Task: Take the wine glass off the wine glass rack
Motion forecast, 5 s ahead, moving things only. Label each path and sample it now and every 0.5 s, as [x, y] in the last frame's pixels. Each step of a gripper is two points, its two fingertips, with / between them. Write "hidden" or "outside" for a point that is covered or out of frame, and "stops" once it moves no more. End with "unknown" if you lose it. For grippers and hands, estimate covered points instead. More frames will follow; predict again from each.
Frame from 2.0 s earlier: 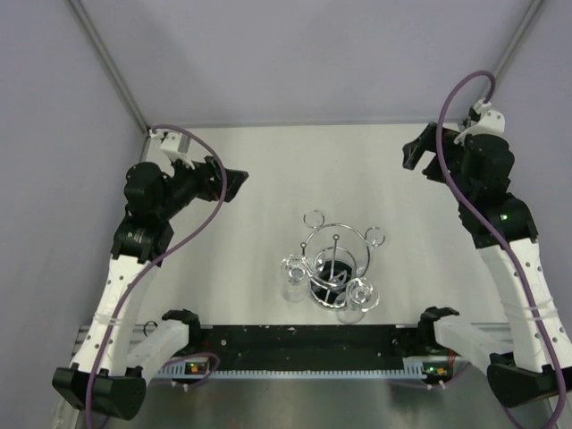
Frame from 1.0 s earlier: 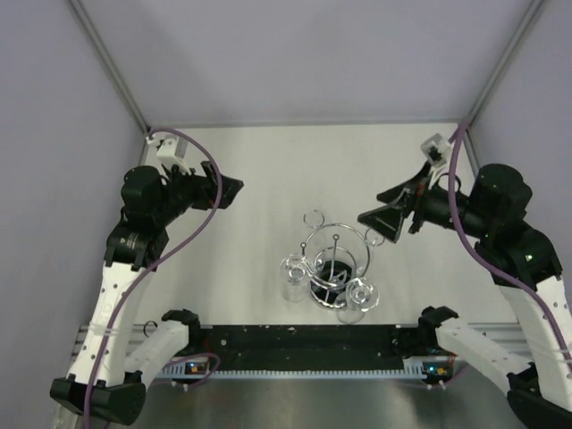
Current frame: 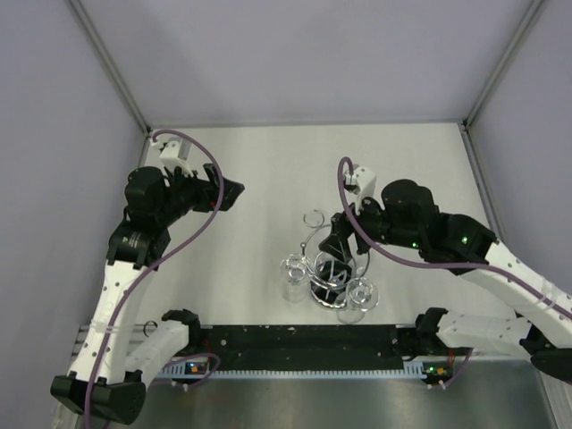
chrome wine glass rack: [335, 260] [335, 260] [335, 260] [335, 260] [332, 258] [327, 254] [327, 254] [325, 250] [323, 240] [318, 222] [315, 205]
clear wine glass: [295, 278] [295, 278] [295, 278] [295, 278] [292, 273] [286, 265] [286, 265] [283, 256] [281, 245] [277, 227] [275, 204]
clear wine glass: [357, 300] [357, 300] [357, 300] [357, 300] [351, 298] [343, 295] [343, 295] [336, 292] [332, 279] [327, 258] [319, 236]
robot's right gripper: [320, 245]/[339, 226] [324, 256]/[337, 241] [322, 252]/[333, 238] [325, 243]/[328, 239] [323, 239]/[326, 236] [320, 232]/[322, 231] [319, 231]/[321, 229] [320, 225]/[321, 224] [315, 214]/[316, 213] [316, 186]/[317, 186] [309, 171]/[309, 170]

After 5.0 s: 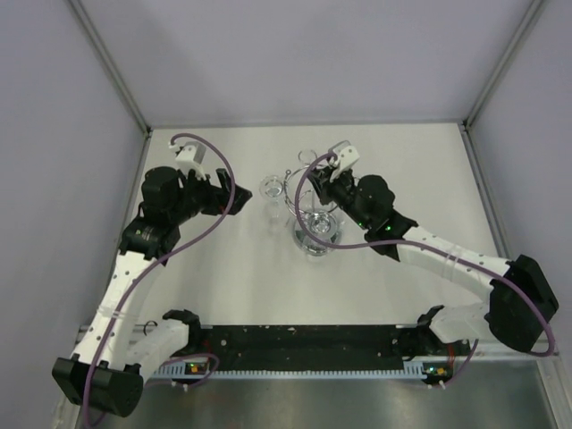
clear champagne flute: hidden hidden hidden hidden [351, 200] [351, 200] [352, 200] [356, 199] [368, 188] [387, 168] [367, 167]
robot's left gripper: [224, 191]/[250, 192] [224, 193]/[250, 195] [224, 193]/[250, 196] [226, 196]/[251, 199] [228, 197]/[253, 199] [229, 197]/[254, 200] [230, 198]/[254, 200] [230, 198]/[254, 200] [230, 198]/[254, 200] [231, 195]/[254, 197] [250, 188]/[262, 191]
robot's right gripper: [308, 170]/[309, 170] [305, 169]/[310, 166] [320, 165]/[340, 156] [364, 165]/[386, 163] [367, 185]/[384, 188] [358, 188]/[367, 190] [361, 186]/[364, 187] [363, 182]/[363, 182] [370, 178]/[370, 178] [391, 163]/[391, 163] [374, 179]/[374, 179]

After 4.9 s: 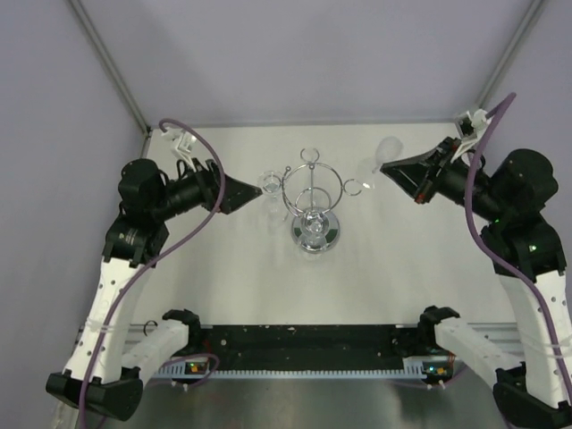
clear champagne flute: [381, 164] [330, 175] [275, 182] [266, 180] [259, 178] [261, 176] [263, 175] [276, 212] [284, 250] [282, 263] [281, 268]
robot's left gripper: [244, 186]/[260, 189] [261, 199]/[262, 196] [264, 204]/[261, 197] [266, 206]/[264, 198] [266, 203]/[264, 198] [266, 200]/[266, 200] [267, 203]/[267, 203] [273, 239]/[273, 239] [274, 283]/[274, 283] [269, 298]/[269, 298] [268, 301]/[268, 301]
robot's right gripper: [382, 166]/[382, 165] [349, 208]/[349, 207] [280, 221]/[281, 220] [268, 213]/[268, 213] [260, 223]/[260, 222] [258, 222]/[258, 221] [271, 248]/[276, 216] [329, 237]/[342, 203] [341, 248]/[351, 212] [309, 236]/[318, 210] [303, 251]/[306, 227]

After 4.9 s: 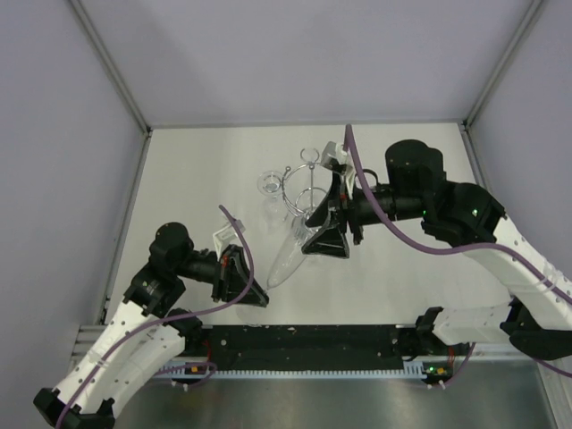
clear champagne flute: [281, 268] [281, 268] [282, 271] [289, 273] [337, 273] [382, 233] [374, 173] [361, 162] [357, 156] stops
robot's left gripper: [268, 301]/[268, 301] [269, 301]/[269, 301] [269, 301]/[269, 301] [274, 287]/[270, 300] [266, 248]/[273, 260] [264, 241]/[273, 250] [263, 242]/[272, 251] [264, 241]/[274, 250] stops
robot's right gripper: [302, 248]/[306, 224] [302, 257]/[301, 239] [299, 255]/[299, 254] [303, 260]/[303, 259] [344, 267]/[345, 266] [383, 230]/[383, 230] [372, 157]/[373, 157] [355, 136]/[356, 136] [355, 136]/[355, 136] [351, 140]/[353, 139] [343, 139]/[358, 138]

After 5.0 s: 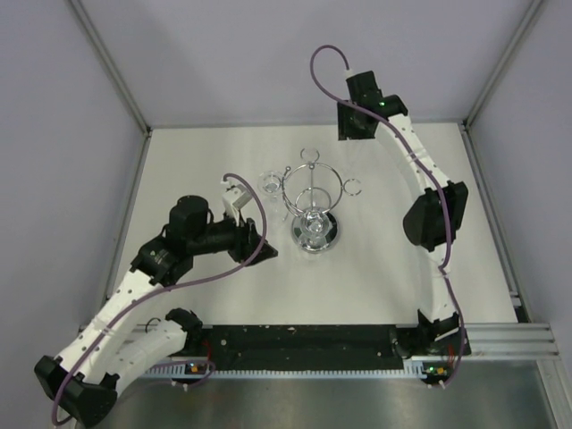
clear wine glass: [273, 199] [273, 199] [273, 199] [273, 199] [273, 199] [274, 199] [276, 198] [273, 198] [267, 197] [256, 194] [247, 190]
robot's left gripper: [267, 243]/[277, 252] [265, 232]/[276, 240] [257, 204]/[272, 209] [244, 197]/[259, 196] [255, 186]/[267, 183] [262, 181]/[271, 178] [269, 182]/[271, 181] [269, 181]/[270, 181] [263, 182]/[264, 181] [256, 179]/[257, 179] [244, 176]/[244, 176]
robot's right gripper: [343, 139]/[358, 138] [344, 124]/[362, 123] [377, 108]/[403, 107] [373, 147]/[398, 145] [370, 168]/[394, 165] [366, 173]/[389, 169] [364, 175]/[387, 171] [363, 175]/[386, 171] [360, 177]/[383, 172] [357, 181]/[379, 177] [350, 187]/[370, 182]

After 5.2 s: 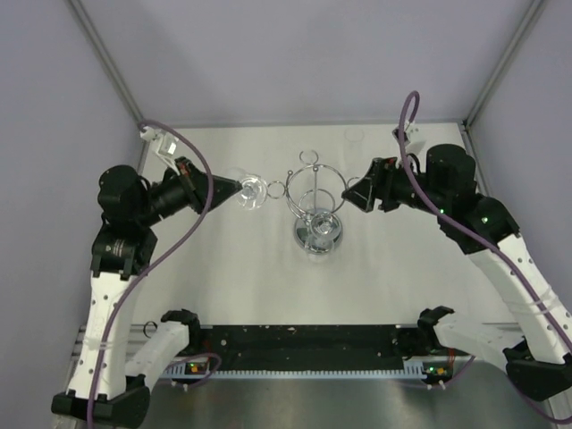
clear wine glass: [244, 189] [251, 196] [260, 195] [263, 192] [261, 187] [257, 183] [270, 189] [314, 206] [333, 225] [331, 232] [327, 231]
robot's left gripper: [239, 183]/[240, 183] [241, 207]/[241, 208] [247, 212]/[247, 214] [250, 213]/[250, 215] [250, 215]/[250, 217] [252, 215]/[253, 221] [250, 216]/[253, 242] [258, 202]/[259, 214] [267, 200]/[267, 202] [269, 209]/[268, 208] [274, 209]/[270, 205]
robot's right gripper: [343, 193]/[361, 188] [316, 193]/[325, 195] [274, 194]/[282, 201] [250, 196]/[255, 204] [248, 199]/[250, 203] [248, 199]/[248, 200] [262, 205]/[263, 205] [313, 221]/[313, 221] [346, 243]/[347, 242] [346, 239]/[346, 238] [344, 245]/[344, 244]

